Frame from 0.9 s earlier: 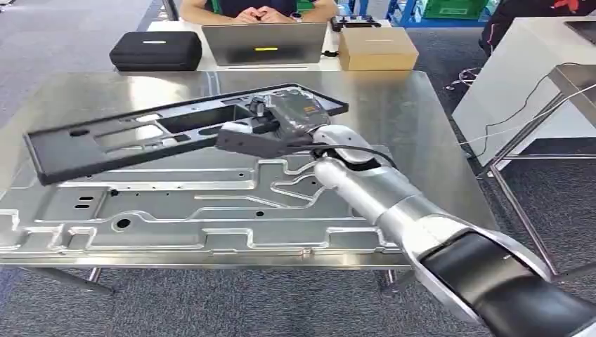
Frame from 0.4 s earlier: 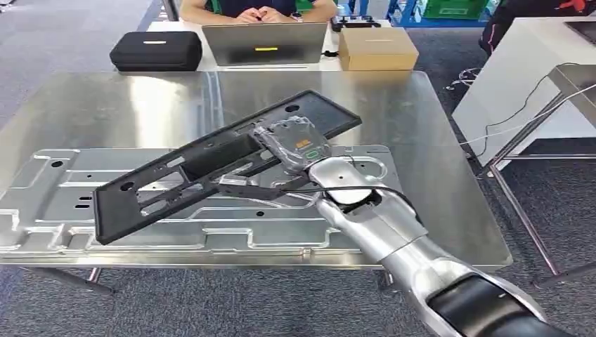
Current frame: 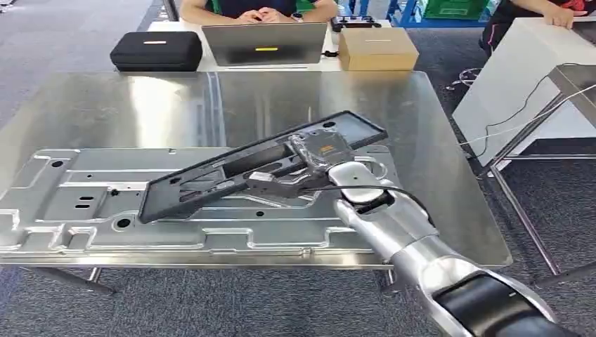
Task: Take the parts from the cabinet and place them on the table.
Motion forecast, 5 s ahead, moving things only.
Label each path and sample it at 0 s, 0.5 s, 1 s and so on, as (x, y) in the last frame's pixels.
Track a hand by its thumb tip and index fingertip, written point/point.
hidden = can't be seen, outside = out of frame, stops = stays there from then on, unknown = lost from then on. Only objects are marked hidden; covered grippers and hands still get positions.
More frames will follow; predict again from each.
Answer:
black plastic panel: (264, 166) (312, 147) (294, 153) (265, 159) (263, 160) (262, 160) (257, 159) (253, 151) (254, 137) (240, 121) (252, 104)
right robot hand: (296, 164)/(289, 140) (348, 155)/(349, 138) (339, 160)/(335, 146) (321, 166)/(307, 146) (362, 165)/(329, 117) (449, 188)/(370, 106) (505, 209)/(421, 105) (545, 240)/(458, 119) (549, 269)/(458, 144) (516, 280)/(440, 170) (463, 287)/(403, 206)

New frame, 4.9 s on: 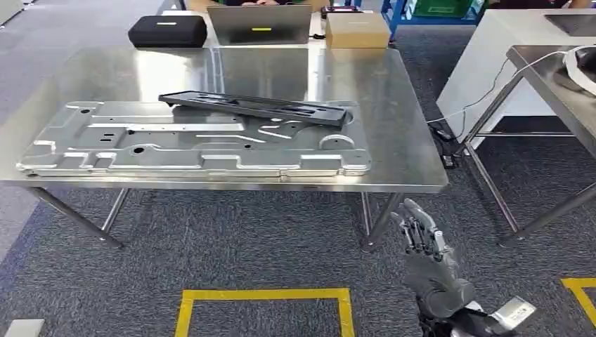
black plastic panel: (252, 107) (249, 92) (247, 78) (250, 66) (254, 54) (252, 50) (254, 46) (252, 44) (254, 43) (251, 43) (260, 42)
right robot hand: (468, 285)/(406, 200) (444, 296)/(389, 228) (425, 305)/(376, 249) outside outside outside outside outside outside outside outside

